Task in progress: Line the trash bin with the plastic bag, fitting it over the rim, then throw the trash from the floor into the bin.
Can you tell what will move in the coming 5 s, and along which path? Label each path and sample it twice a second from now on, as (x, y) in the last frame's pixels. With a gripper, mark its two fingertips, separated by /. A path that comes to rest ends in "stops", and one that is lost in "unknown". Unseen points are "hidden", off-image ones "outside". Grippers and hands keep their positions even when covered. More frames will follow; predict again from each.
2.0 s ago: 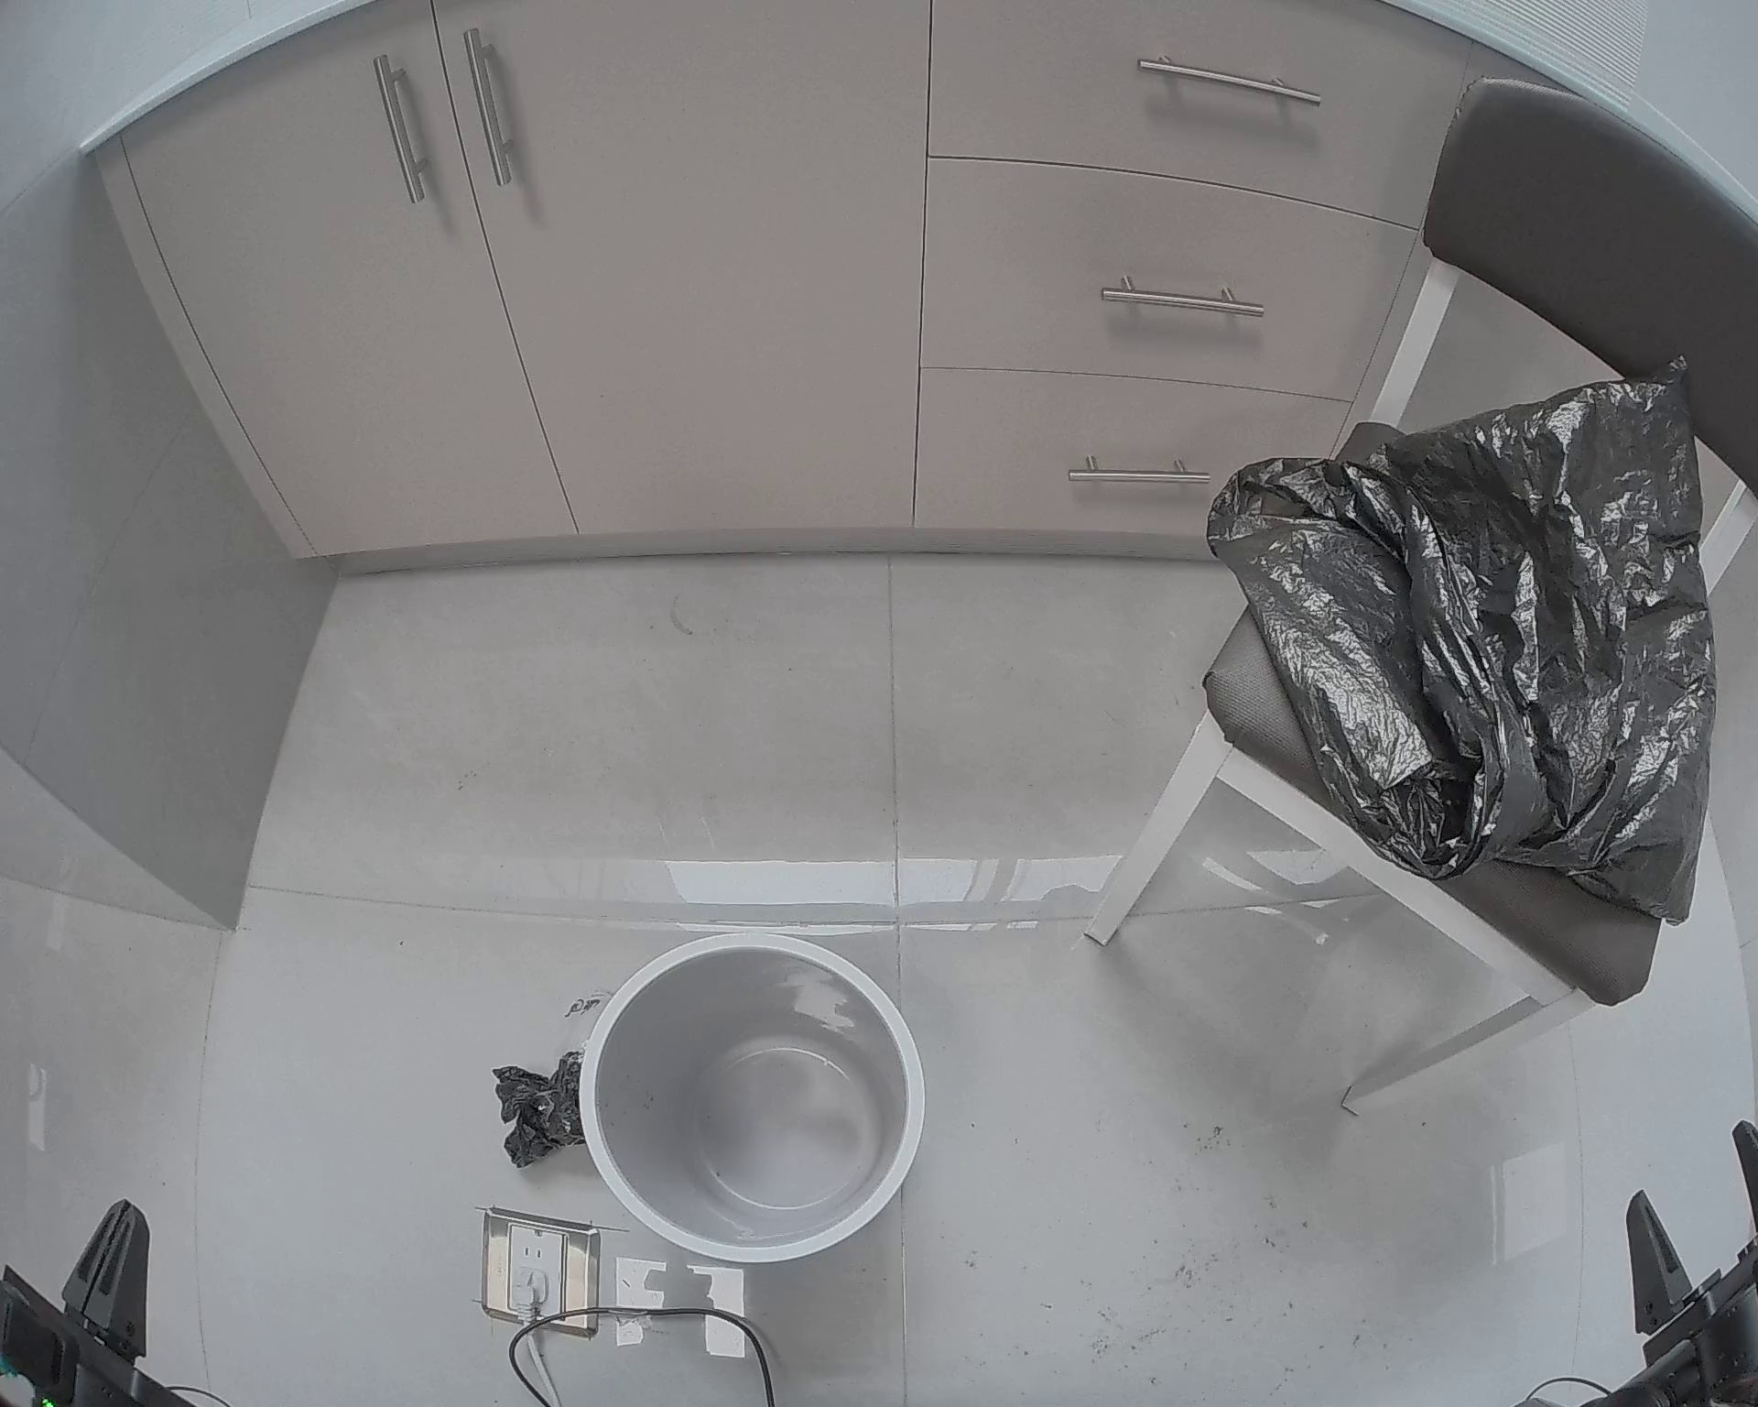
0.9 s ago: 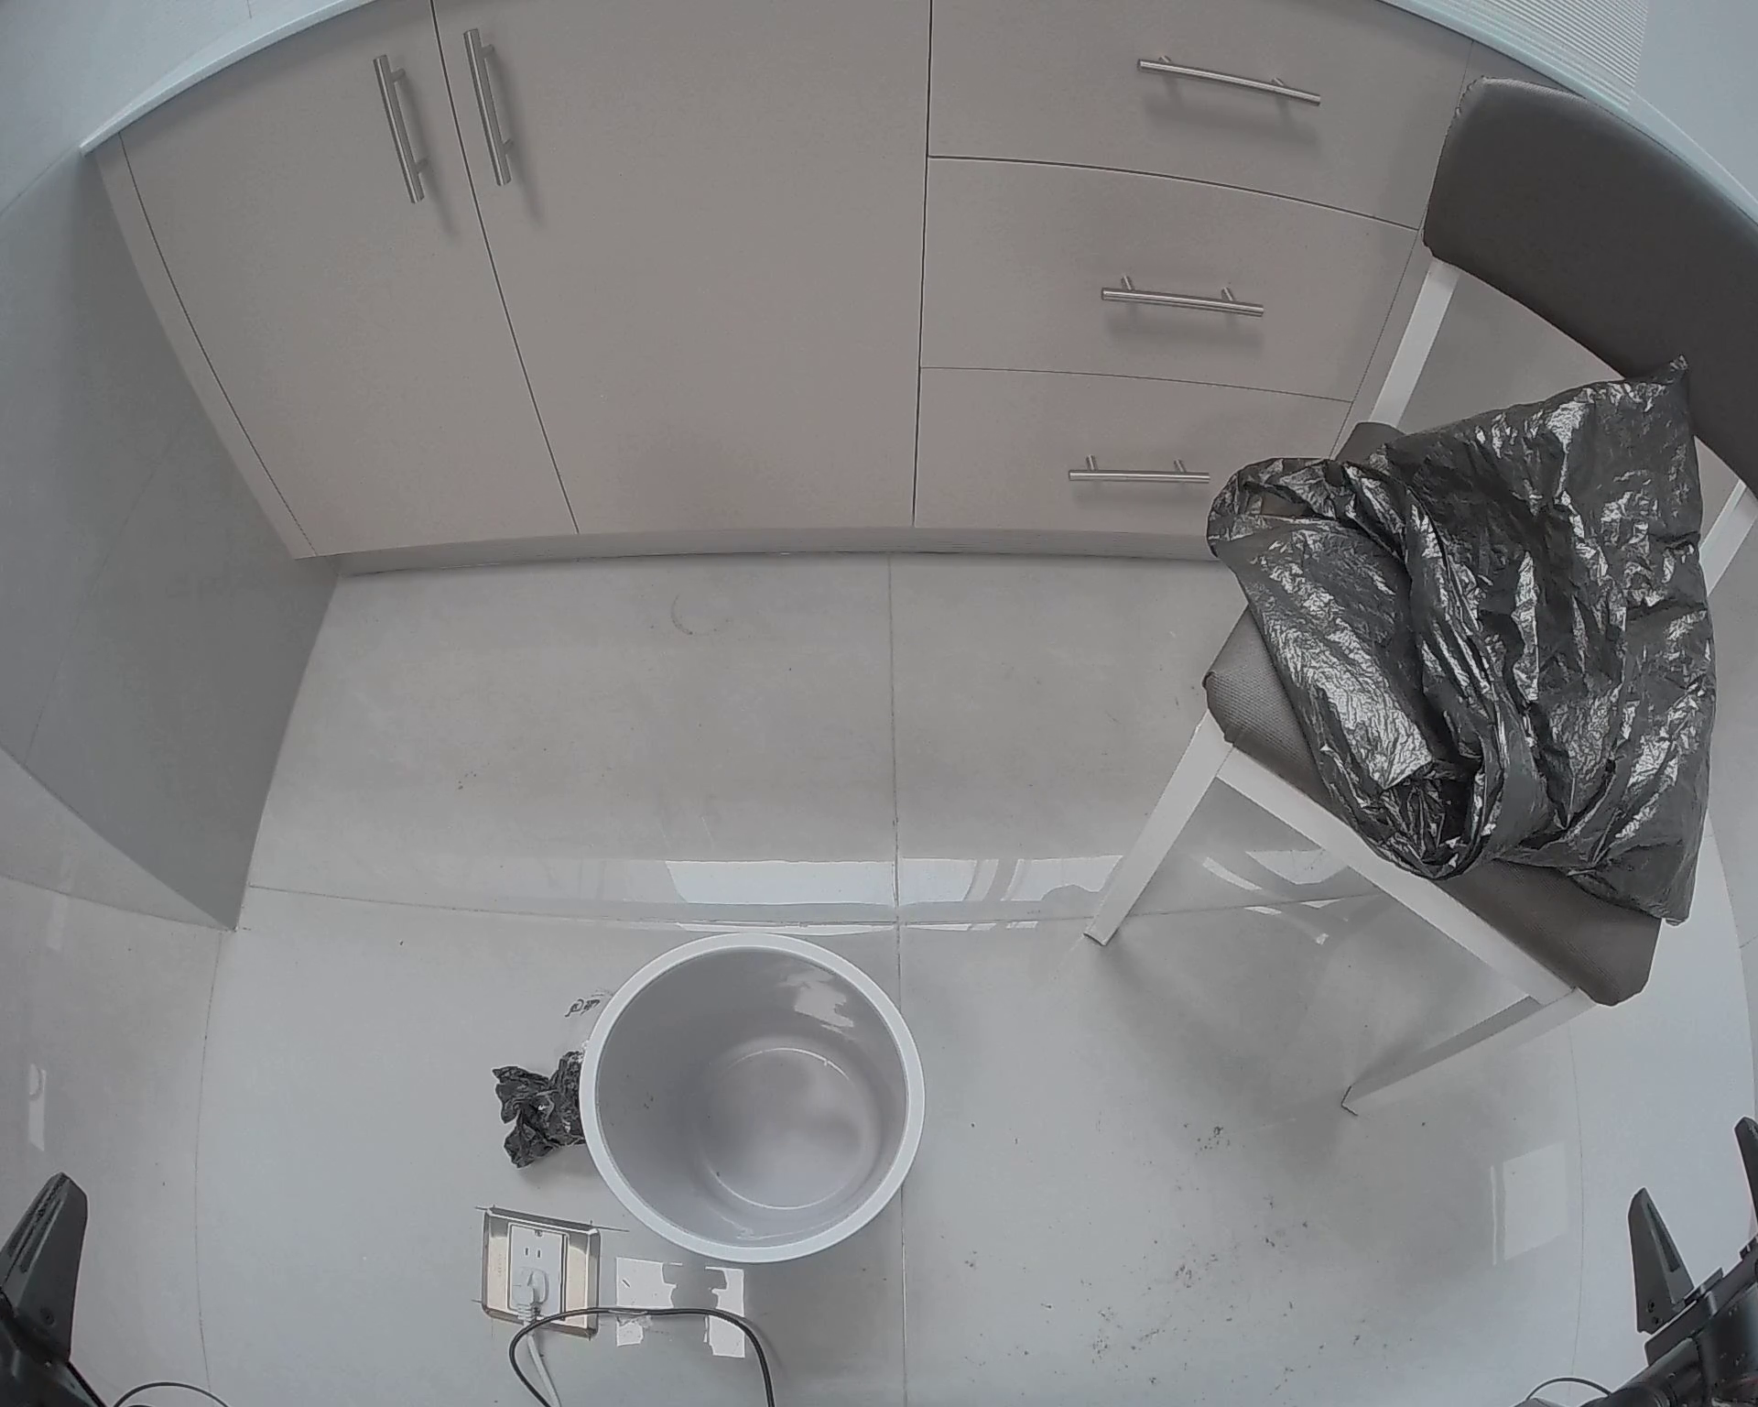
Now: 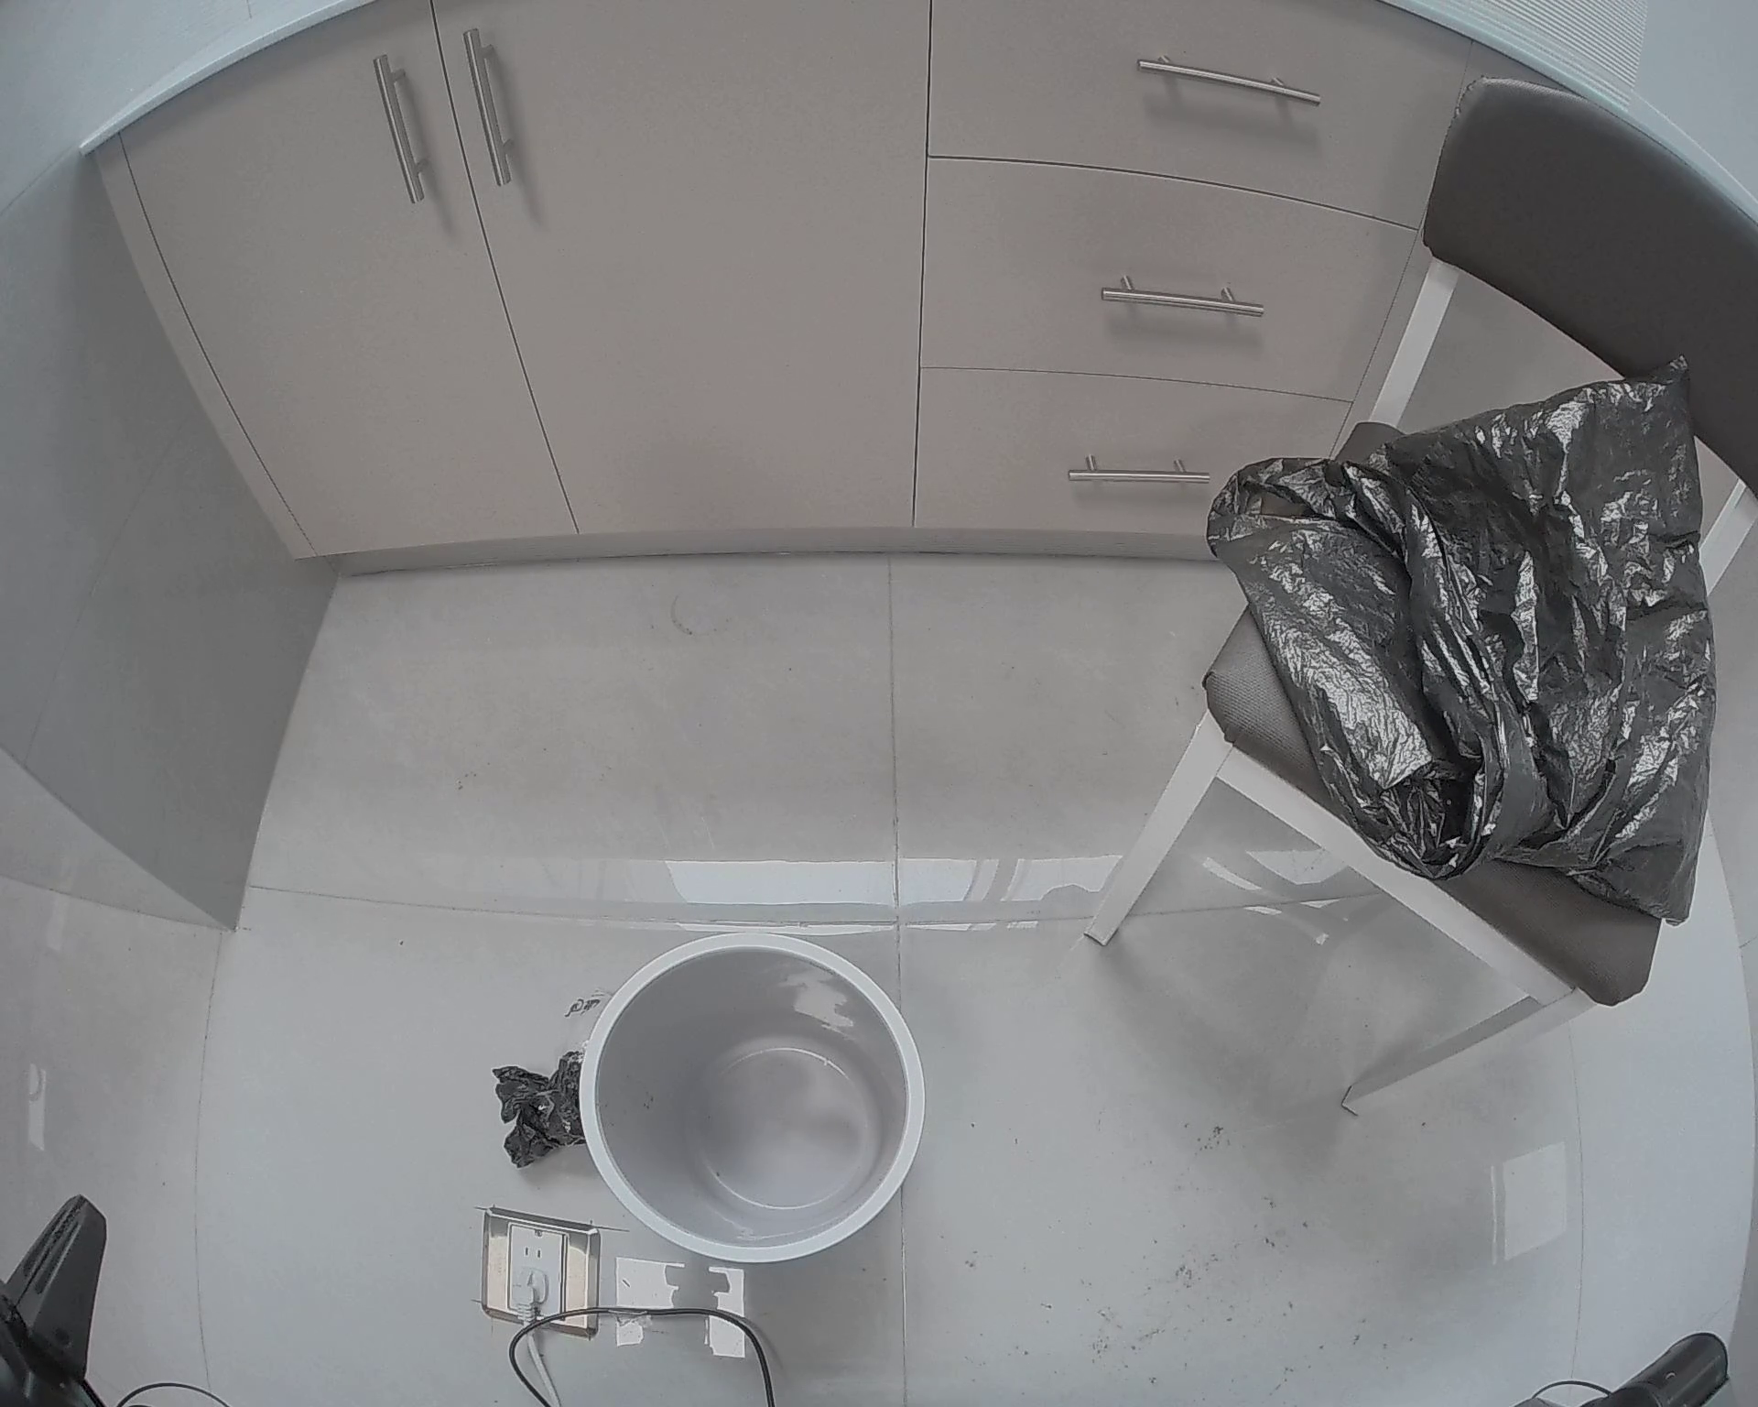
black plastic trash bag: (1494, 638) (1494, 638) (1494, 638) (1494, 638) (1494, 638) (1494, 638) (1494, 636) (1494, 635) (1483, 646) (1406, 648) (1323, 644)
robot's left gripper: (91, 1205)/(95, 1209) (99, 1218)/(102, 1221) (136, 1153)/(139, 1154) (178, 1149)/(181, 1150) (183, 1153)/(186, 1154) (181, 1152)/(184, 1153) (175, 1152)/(178, 1154) (160, 1145)/(163, 1146) (156, 1148)/(159, 1149) (163, 1153)/(165, 1155) (201, 1159)/(204, 1161)
robot's right gripper: outside outside (1532, 531)/(1664, 571) (1448, 706)/(1607, 689) (1454, 771)/(1608, 743) (1429, 764)/(1581, 735) (1439, 751)/(1587, 727) (1517, 766)/(1523, 765) (1470, 725)/(1477, 726) (1480, 637)/(1487, 640) (1429, 631)/(1434, 635)

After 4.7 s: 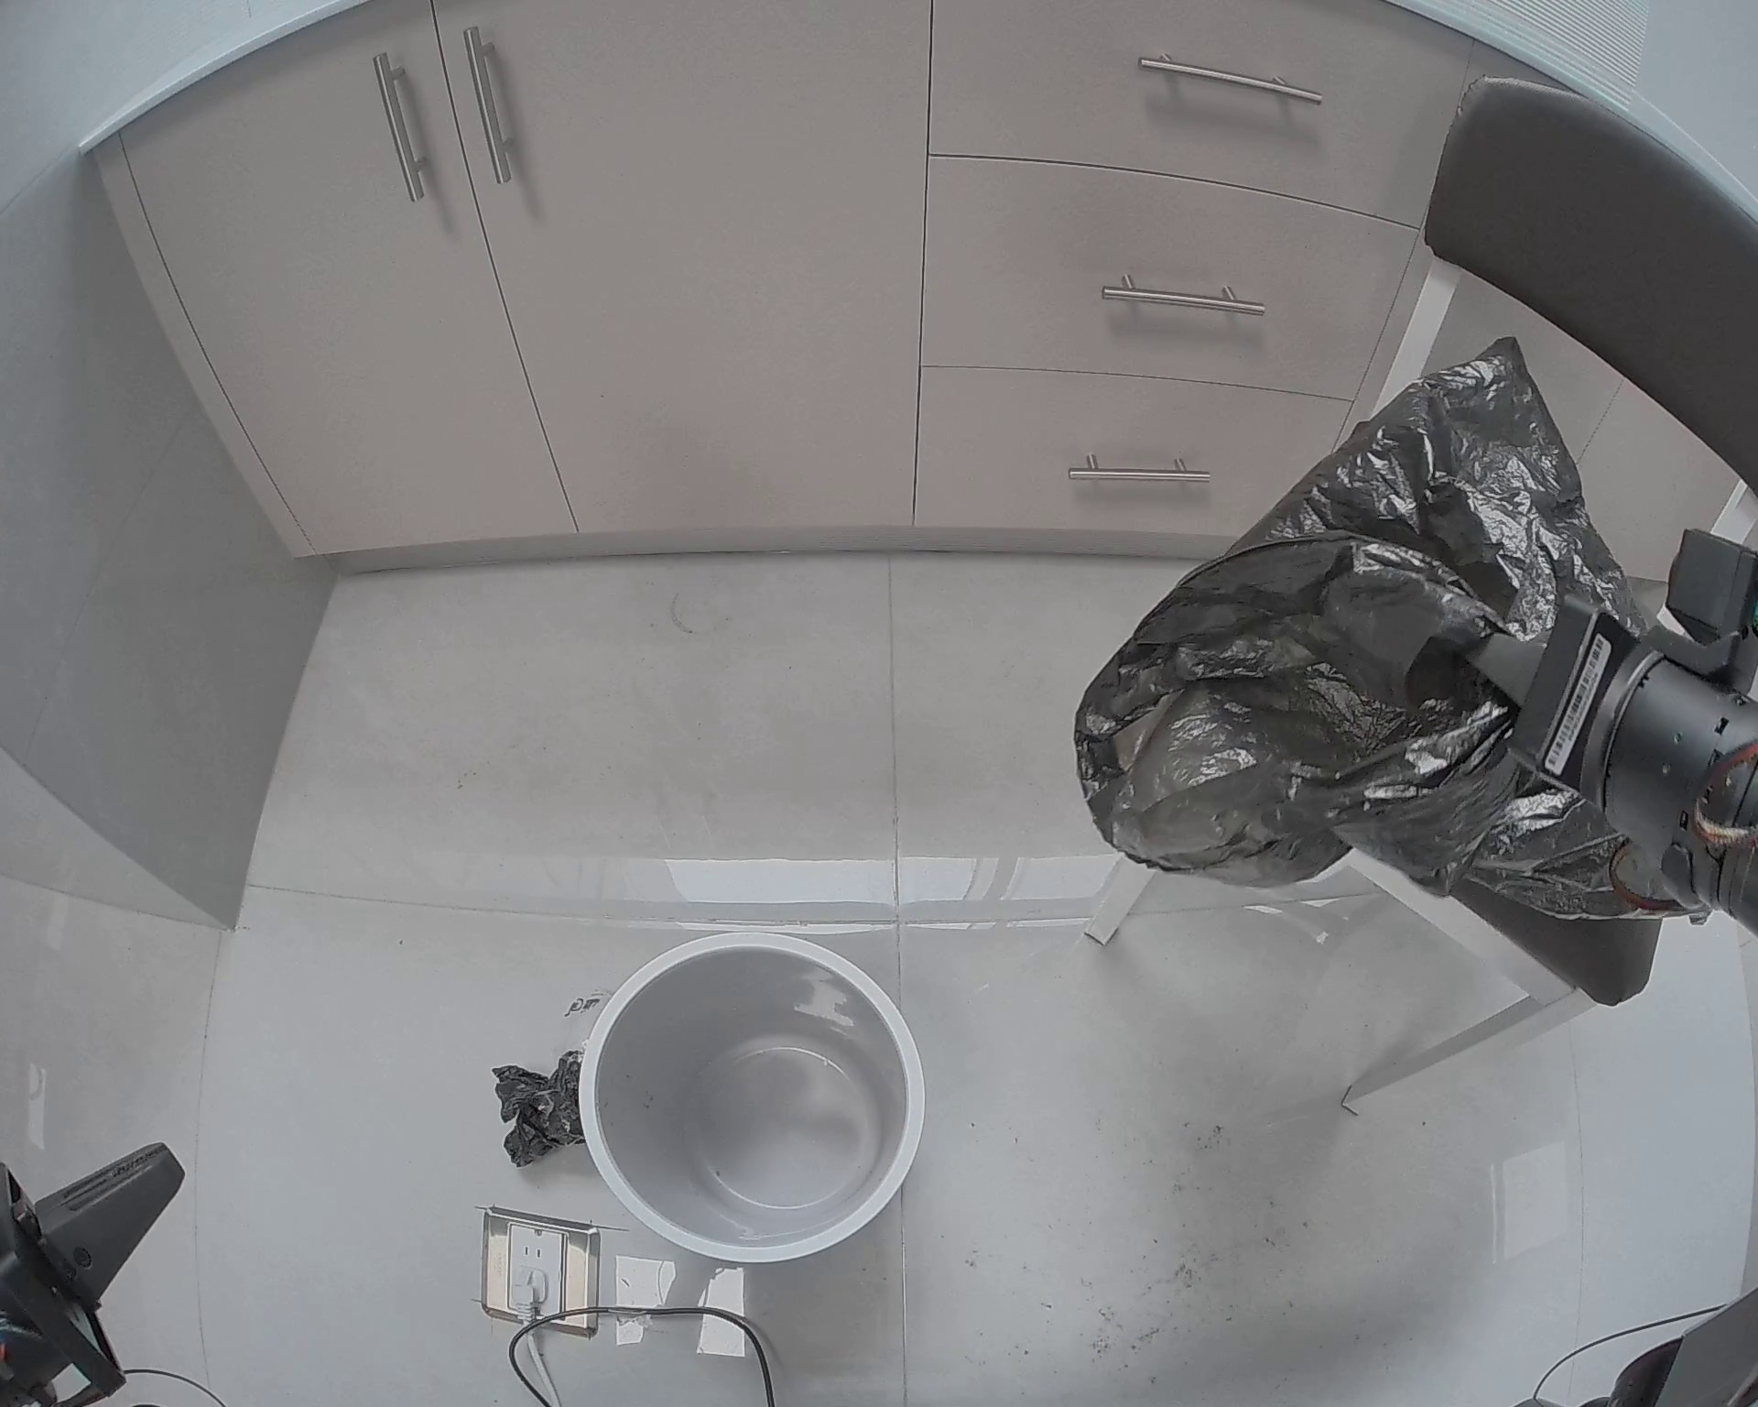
black plastic trash bag: (1382, 651) (1284, 639) (1187, 626) (1157, 622) (1154, 608) (1176, 558) (1154, 572) (1139, 588) (1103, 613) (926, 722) (714, 931)
robot's left gripper: (171, 1158)/(173, 1161) (224, 1168)/(227, 1170) (292, 1121)/(296, 1125) (401, 1009)/(431, 1026) (495, 975)/(624, 1015) (611, 892)/(745, 896) (660, 864)/(801, 840) (698, 874)/(846, 860) (756, 885)/(770, 884) (660, 892)/(666, 892) (502, 1218)/(505, 1218)
robot's right gripper: (1478, 636)/(1484, 639) (1463, 505)/(1465, 513) (1331, 342)/(1335, 352) (1249, 343)/(1254, 353) (1347, 199)/(1350, 212) (1350, 135)/(1353, 152) (1292, 144)/(1296, 160) (1211, 157)/(1216, 173) (1204, 170)/(1211, 186) (1074, 303)/(1083, 315) (755, 685)/(770, 687)

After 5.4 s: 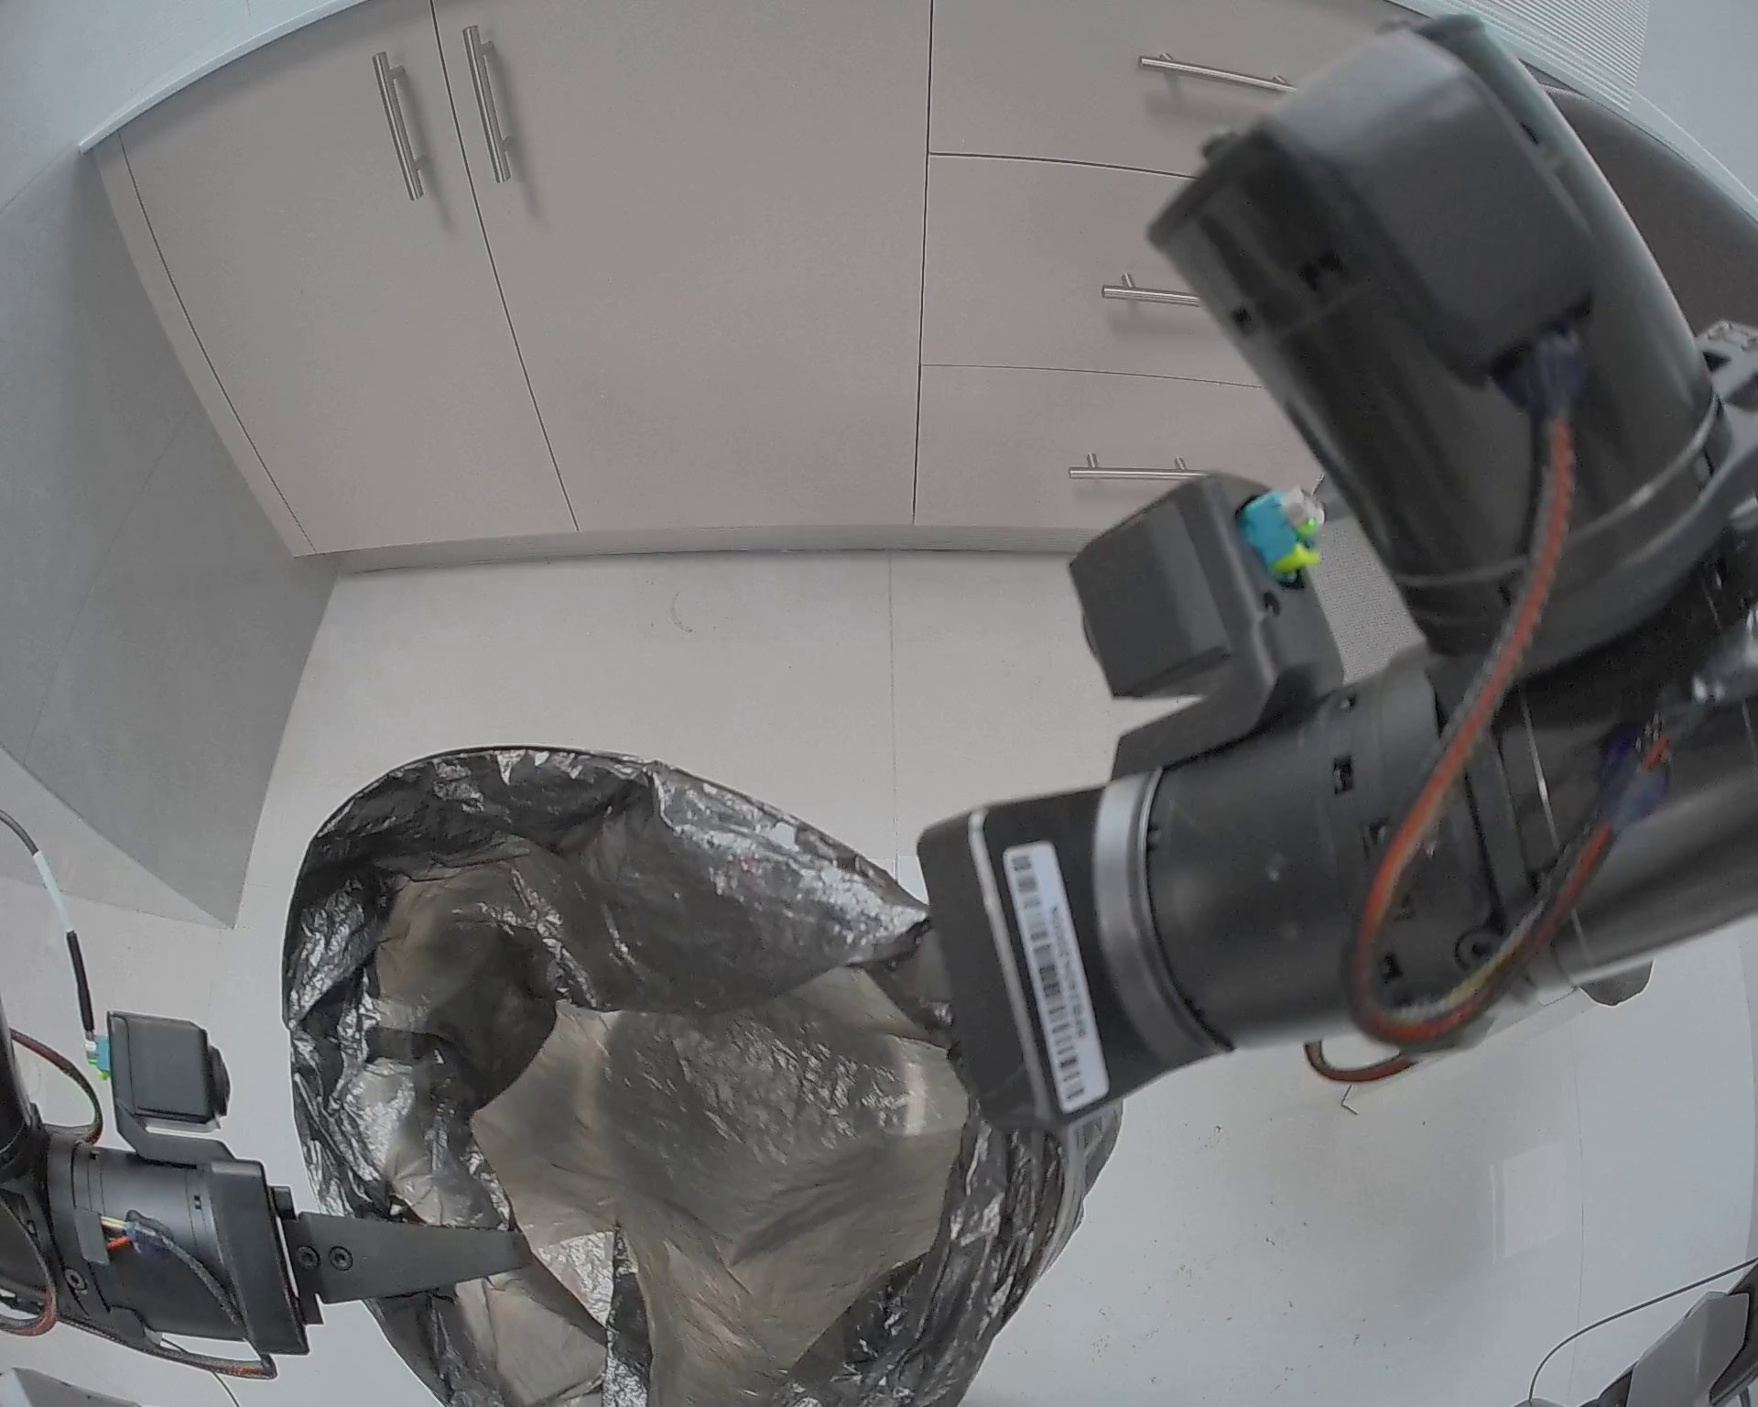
black plastic trash bag: (692, 1080) (793, 1081) (774, 1164) (780, 1197) (739, 1213) (705, 1182) (582, 1000) (409, 965) (450, 993) (408, 1015) (382, 1004)
robot's left gripper: (515, 1249)/(519, 1249) (654, 1257)/(658, 1257) (670, 1293)/(674, 1292) (689, 1329)/(693, 1328) (678, 1309)/(682, 1308) (578, 1118)/(579, 1115) (395, 753)/(391, 744) (347, 736)/(341, 726) (224, 763)/(211, 754) (165, 745)/(150, 735) (112, 756)/(96, 746)
robot's right gripper: (902, 949)/(915, 945) (1010, 900)/(1023, 894) (917, 1149)/(929, 1141) (1040, 1146)/(1051, 1137) (957, 1152)/(1125, 1039) (746, 1124)/(1014, 1003) (872, 1187)/(1076, 1089) (824, 1052)/(1031, 988) (723, 983)/(929, 977) (671, 1057)/(873, 1054) (600, 1090)/(801, 1103)

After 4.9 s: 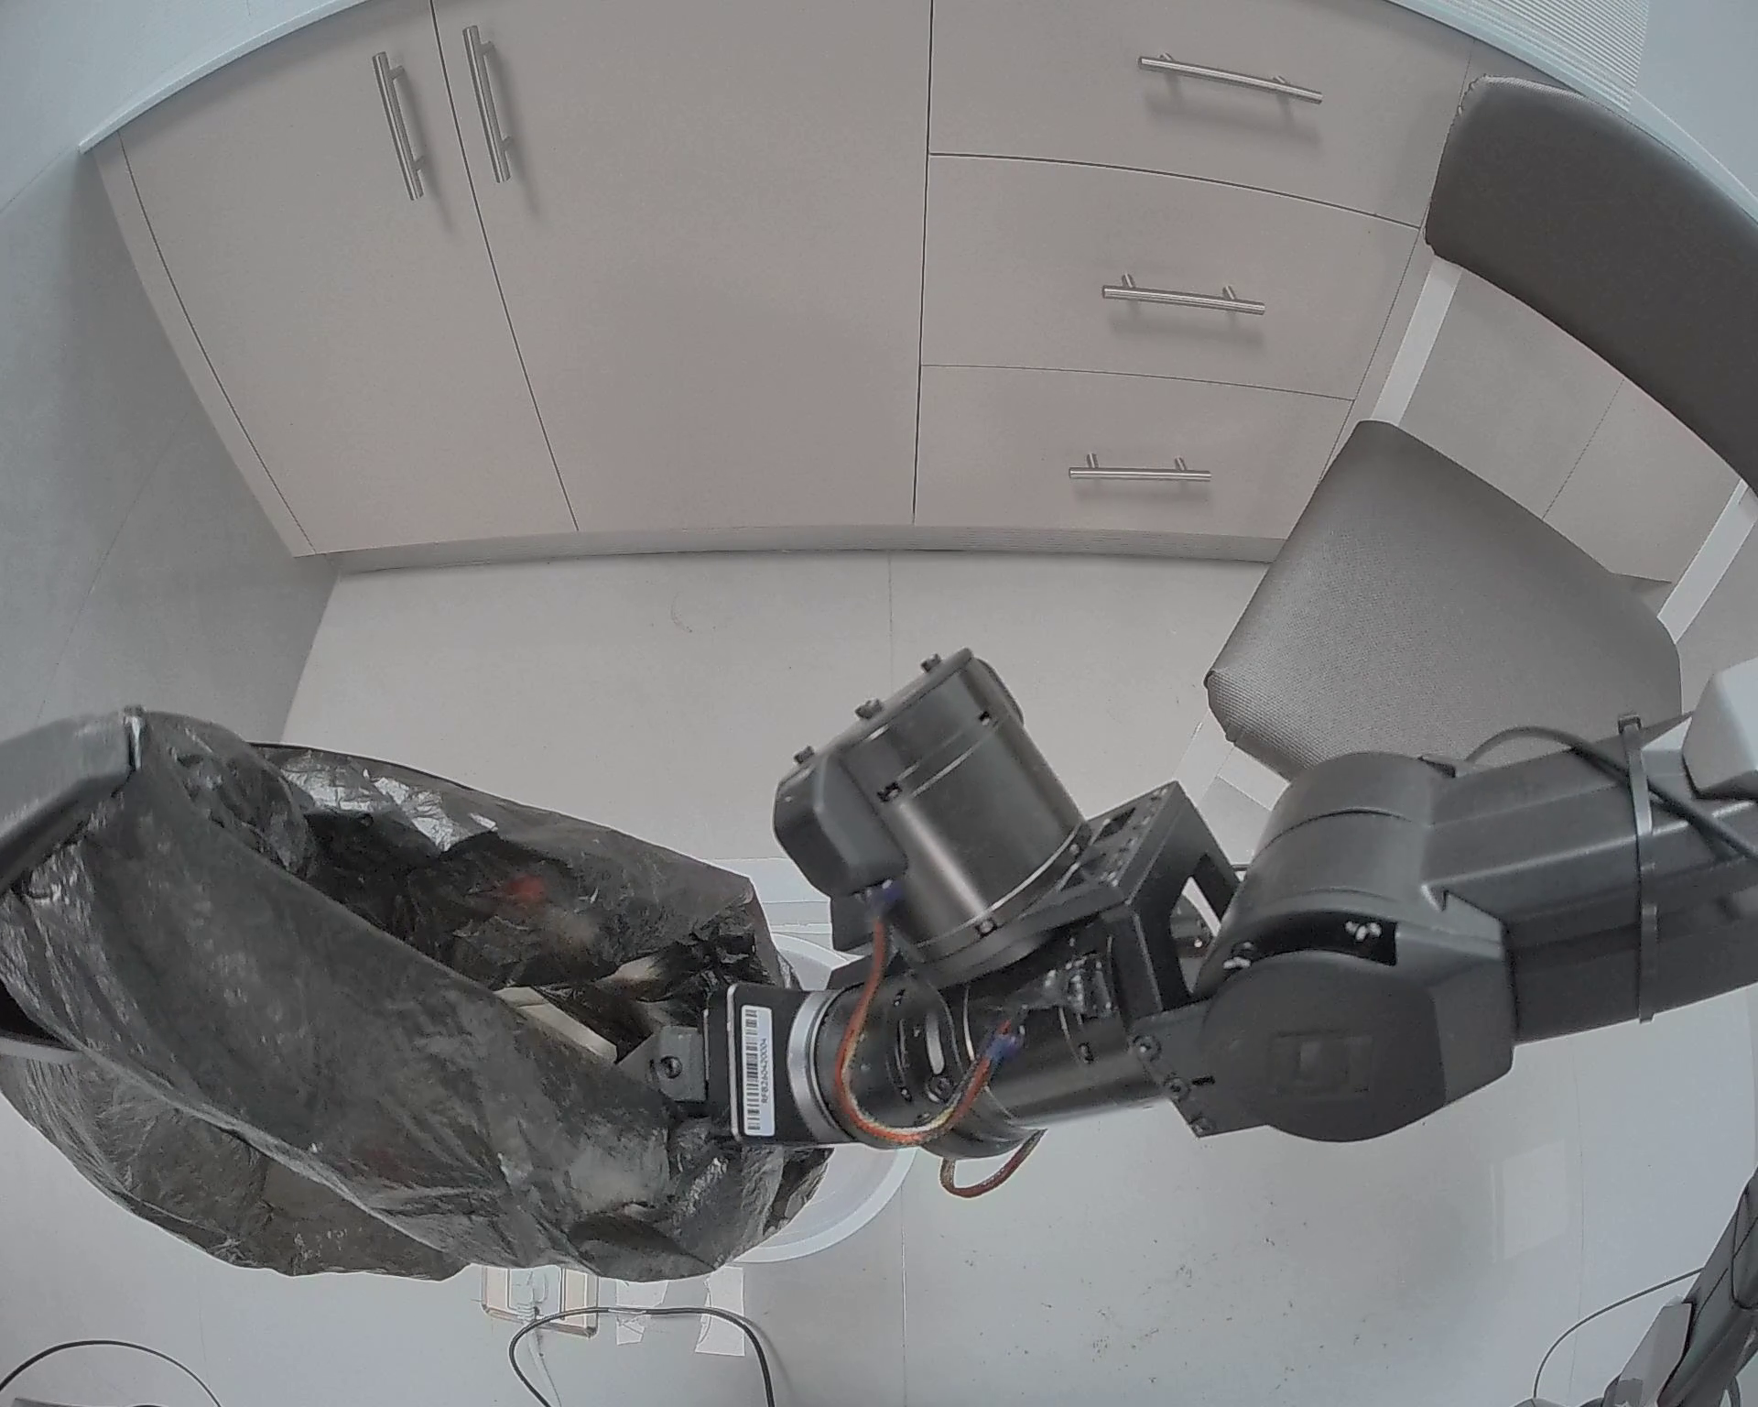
black plastic trash bag: (385, 1003) (365, 1009) (341, 1020) (480, 988) (769, 961) (804, 959) (720, 977) (721, 996) (722, 1014) (725, 1014) (739, 1020)
robot's left gripper: (115, 752)/(99, 743) (105, 758)/(88, 749) (86, 762)/(69, 753) (150, 802)/(134, 793) (576, 846)/(576, 841) (630, 889)/(633, 887) (540, 941)/(543, 939) (570, 935)/(573, 933) (619, 987)/(623, 986) (632, 1034)/(636, 1033) (626, 1058)/(629, 1057)
robot's right gripper: (617, 1079)/(817, 1091) (574, 1117)/(761, 1129) (664, 1133)/(673, 1134) (682, 981)/(693, 984) (918, 825)/(926, 831) (875, 950)/(884, 952) (773, 1010)/(782, 1011) (749, 996)/(758, 996) (770, 982)/(779, 982) (726, 974)/(900, 965) (773, 915)/(940, 914)

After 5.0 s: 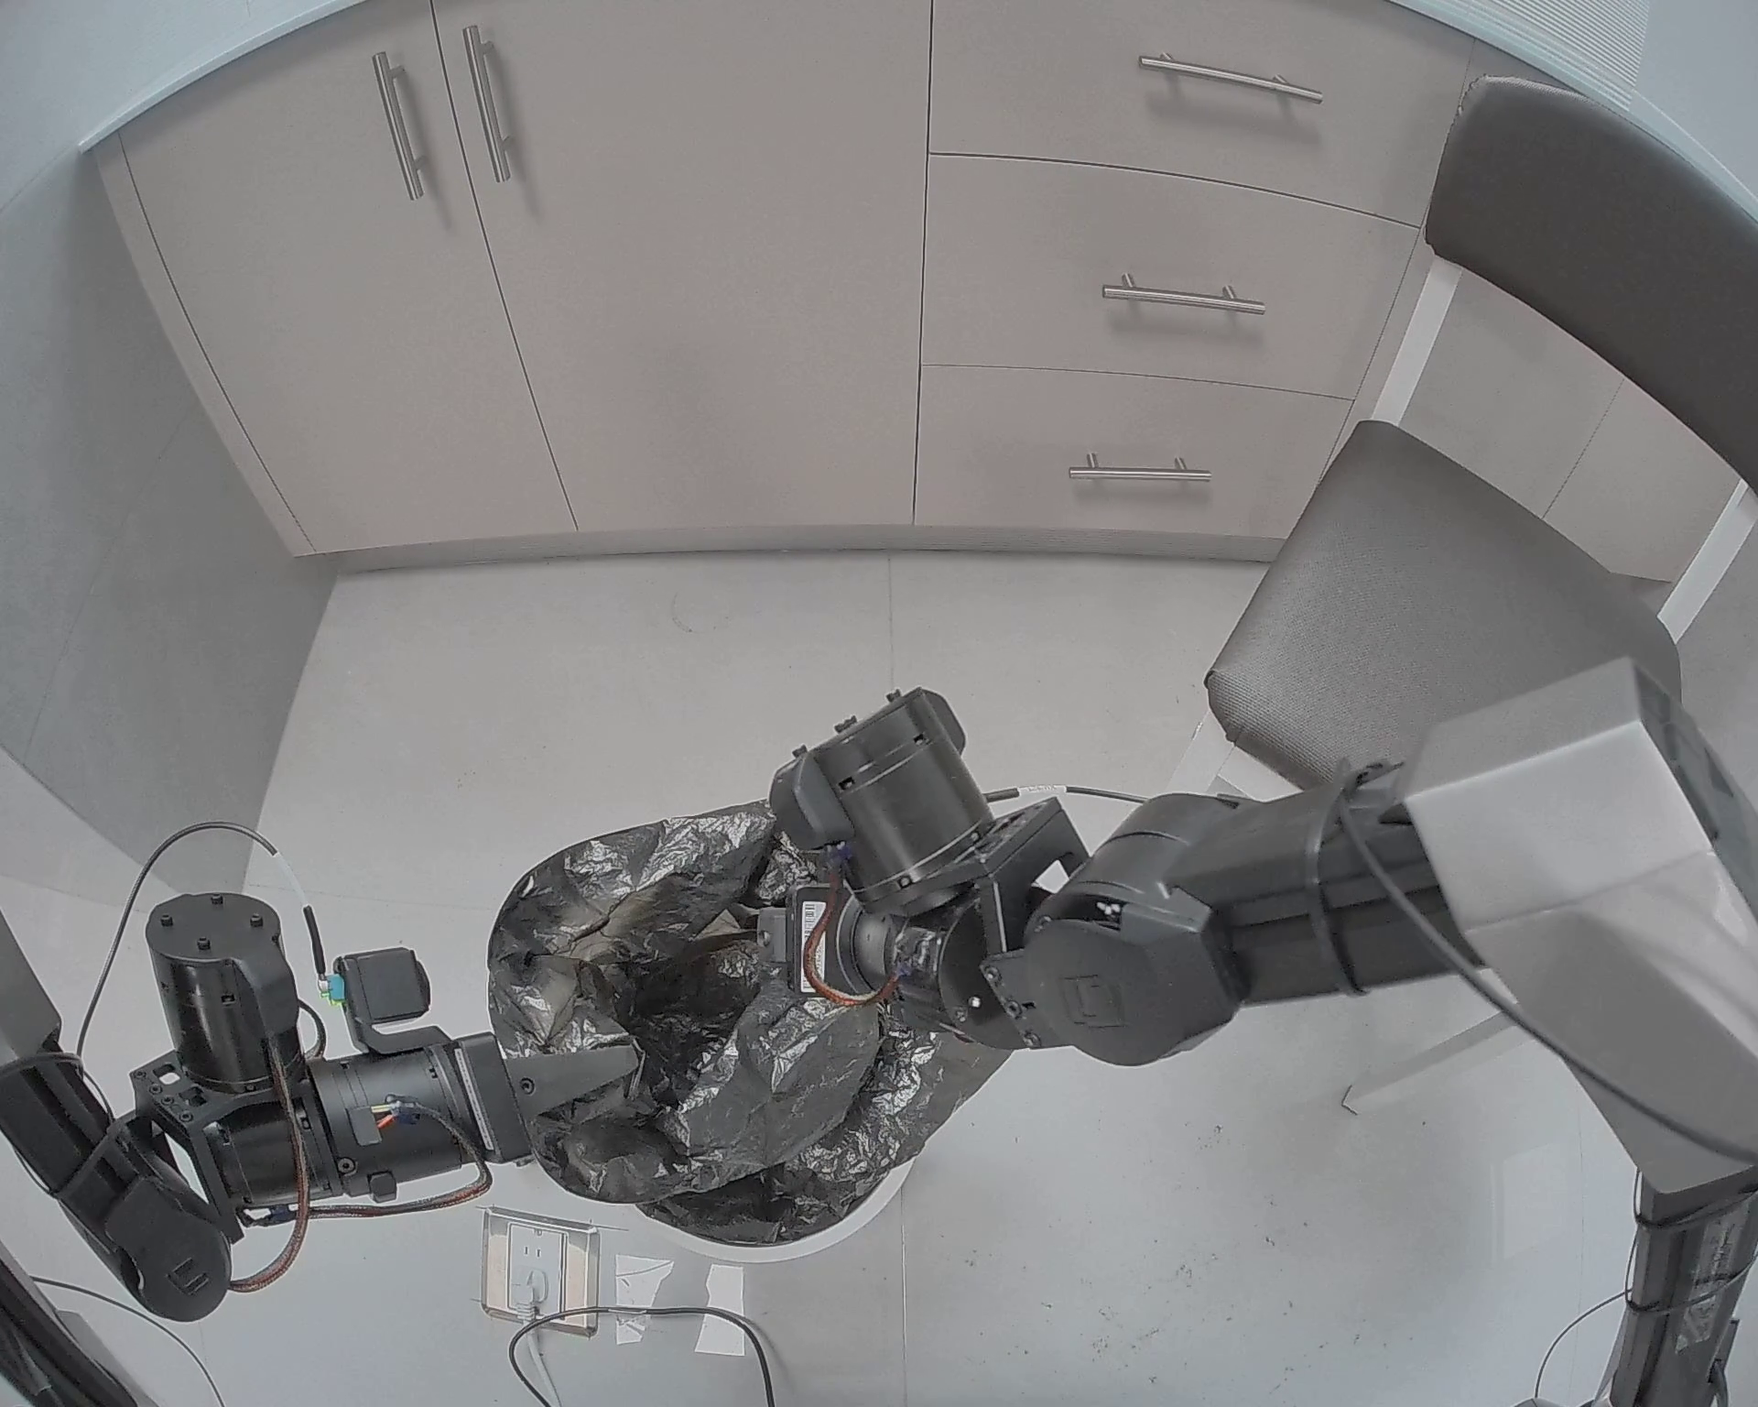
black plastic trash bag: (739, 1020) (744, 1020) (751, 1022) (753, 1024) (755, 1023) (764, 1024) (773, 1054) (757, 1099) (739, 1137) stops
robot's left gripper: (626, 1058)/(629, 1057) (629, 1061)/(632, 1060) (630, 1063)/(634, 1062) (637, 1069)/(641, 1068) (636, 1070)/(640, 1070) (641, 1079)/(645, 1079) (658, 1085)/(662, 1084) (662, 1097)/(666, 1096) (655, 1112)/(678, 1109) (536, 1131)/(657, 1148) (445, 1113)/(579, 1148)
robot's right gripper: (773, 915)/(940, 914) (793, 920)/(948, 920) (762, 929)/(911, 927) (768, 962)/(910, 958) (835, 959)/(842, 959) (847, 927)/(855, 928) (874, 979)/(882, 980) (793, 1097)/(801, 1097) (806, 1143)/(814, 1142) (804, 1126)/(811, 1125) (802, 1099)/(809, 1099)

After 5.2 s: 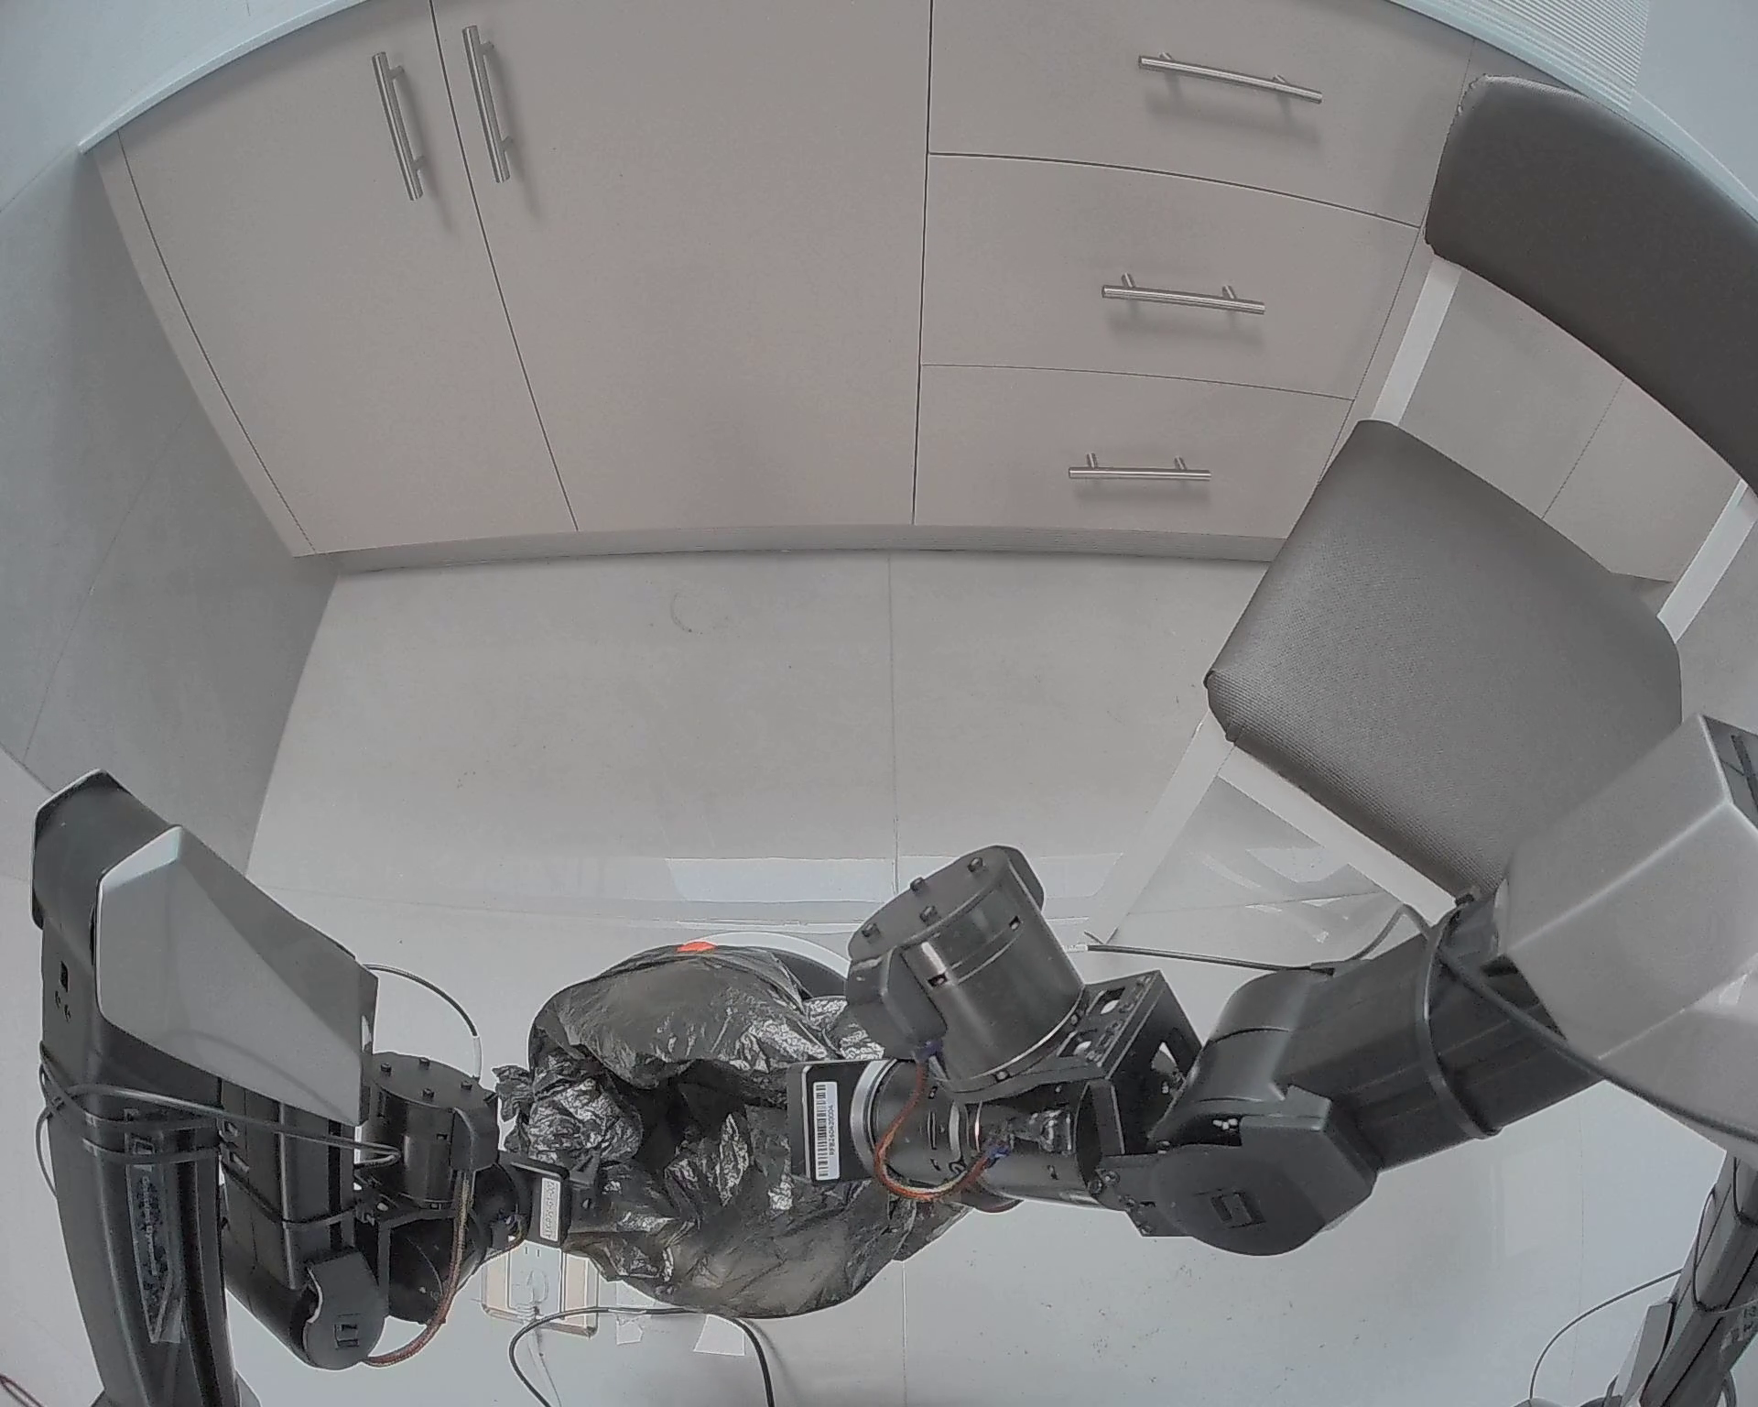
black plastic trash bag: (742, 1129) (751, 1116) (758, 1102) (760, 1093) (755, 1088) (750, 1086) (750, 1086) (751, 1086) (753, 1086) (758, 1084) (769, 1080)
robot's left gripper: (458, 1125)/(590, 1161) (495, 1044)/(629, 1072) (560, 962)/(688, 991) (564, 901)/(691, 919) (553, 897)/(673, 908) (528, 902)/(645, 908) (583, 1094)/(705, 1135) (643, 1118)/(750, 1209) (685, 1070)/(807, 1134) (744, 1045)/(848, 1090) (791, 1077)/(798, 1080)
robot's right gripper: (805, 1092)/(812, 1092) (814, 1079)/(822, 1078) (820, 1062)/(828, 1061) (840, 1040)/(848, 1040) (827, 995)/(835, 995) (802, 1003)/(809, 1002) (792, 997)/(799, 996) (782, 997)/(789, 996) (768, 994)/(776, 993) stops

